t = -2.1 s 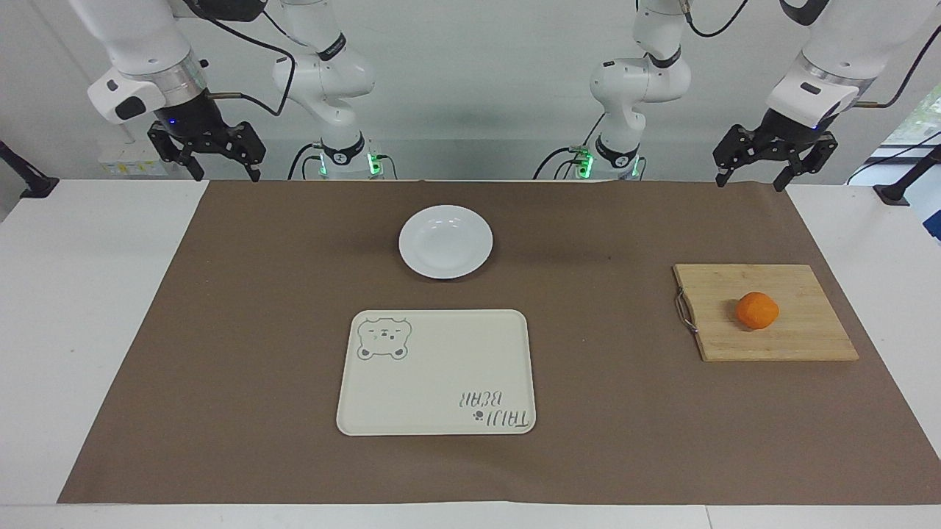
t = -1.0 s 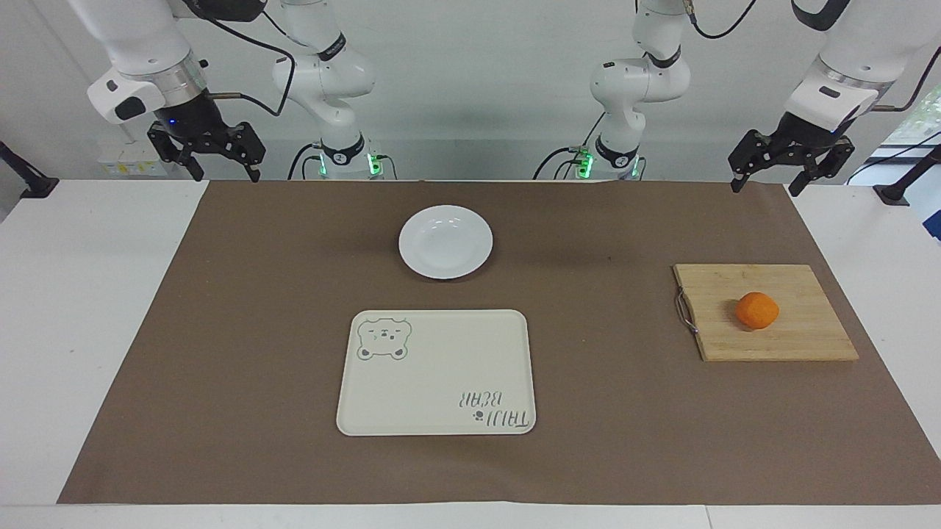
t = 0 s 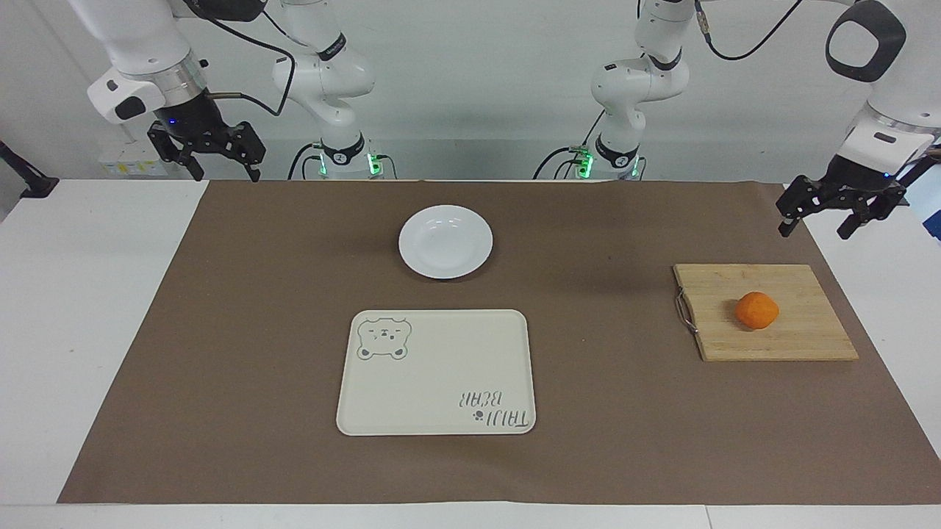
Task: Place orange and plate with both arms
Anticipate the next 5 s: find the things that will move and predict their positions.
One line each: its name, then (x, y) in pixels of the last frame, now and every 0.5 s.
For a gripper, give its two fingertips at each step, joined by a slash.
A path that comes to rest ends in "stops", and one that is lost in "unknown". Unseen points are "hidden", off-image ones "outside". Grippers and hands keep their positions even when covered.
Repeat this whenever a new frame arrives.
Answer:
orange: (757, 310) (757, 310) (757, 310) (757, 310) (758, 311) (756, 312) (739, 312) (601, 302) (485, 256) (449, 235) (441, 235)
robot's left gripper: (789, 233)/(843, 234) (804, 254)/(859, 255) (798, 276)/(851, 278) (749, 310)/(794, 315) (742, 310)/(785, 317) (739, 310)/(777, 317) (726, 312)/(764, 322) (583, 299)/(618, 316) (467, 250)/(496, 266) (431, 227)/(456, 243) (428, 228)/(459, 245)

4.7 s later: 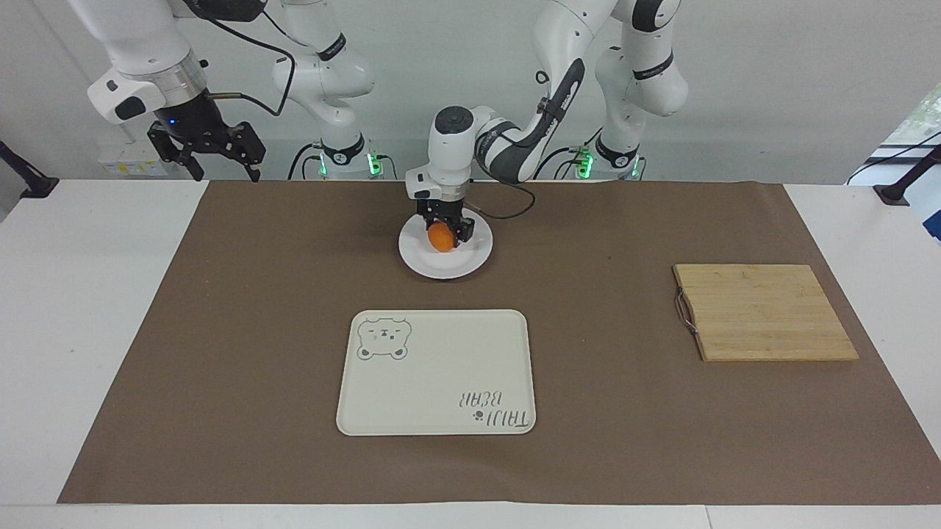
robot's left gripper: (428, 232)/(453, 247) (445, 217)/(478, 233) (561, 216)/(606, 228) (669, 188)/(722, 200) (683, 182)/(739, 193) (680, 178)/(734, 187) (681, 178)/(734, 186) (684, 179)/(738, 185) (686, 181)/(740, 187) stops
robot's right gripper: (202, 177)/(255, 178) (202, 177)/(255, 178) (202, 177)/(255, 178) (200, 176)/(253, 178) (201, 176)/(253, 177) (201, 176)/(254, 177) (202, 176)/(254, 178) (202, 176)/(254, 177) (220, 179)/(270, 177) (269, 206)/(311, 197) (329, 237)/(362, 222)

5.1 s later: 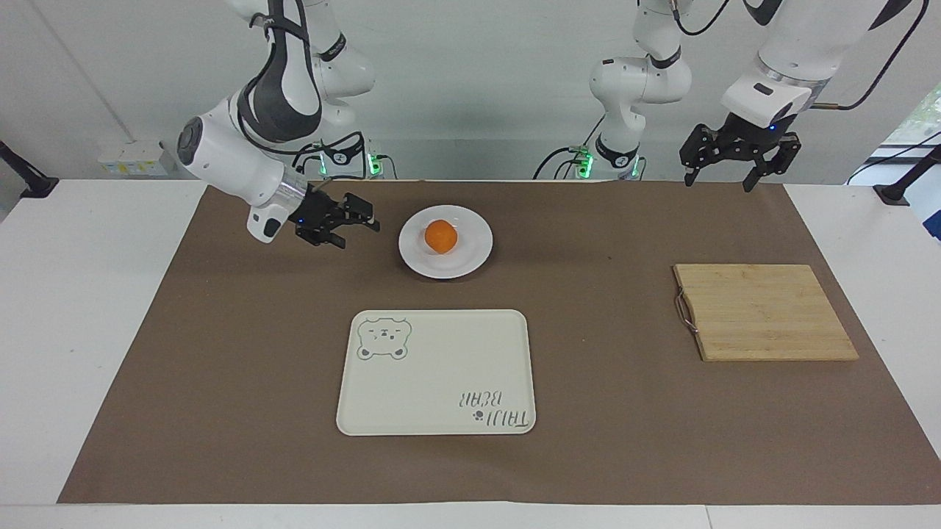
orange: (441, 235) (441, 235) (441, 235) (441, 235) (445, 234) (452, 237) (471, 244) (489, 252) (497, 286) (478, 330) (474, 345)
white plate: (445, 241) (445, 241) (445, 241) (445, 241) (449, 241) (454, 243) (458, 252) (467, 261) (470, 293) (450, 338) (446, 353)
robot's right gripper: (345, 244)/(377, 229) (370, 246)/(397, 232) (387, 248)/(410, 233) (397, 250)/(419, 237) (407, 248)/(416, 243) (412, 245)/(414, 244) (416, 253)/(418, 252) (424, 261)/(426, 261) (425, 289)/(427, 288) (398, 334)/(399, 334) (399, 350)/(400, 349)

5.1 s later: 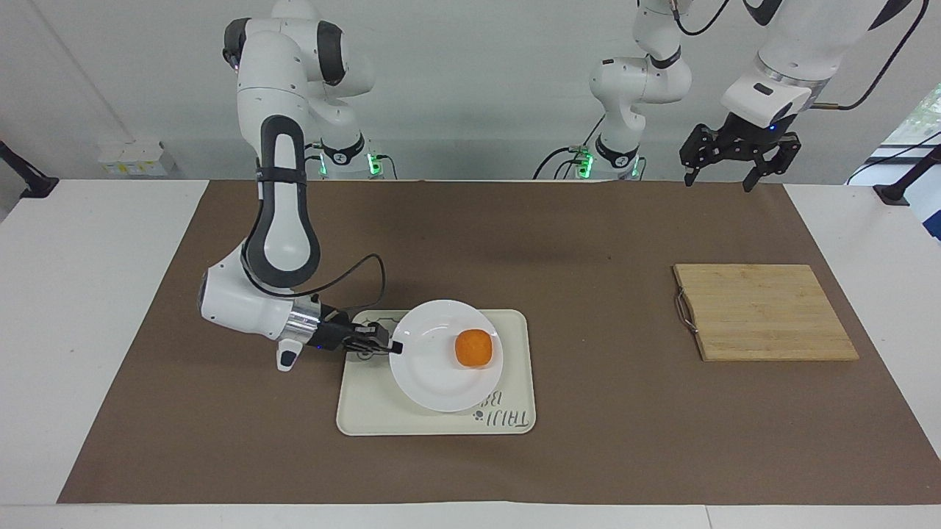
orange: (473, 347) (470, 349) (464, 349) (451, 337) stops
robot's right gripper: (399, 351)/(400, 350) (398, 358)/(399, 357) (382, 362)/(396, 356) (336, 356)/(372, 345) (284, 338)/(329, 331) (235, 287)/(283, 287) (197, 228)/(246, 232) (177, 202)/(226, 208) (175, 167)/(225, 171) stops

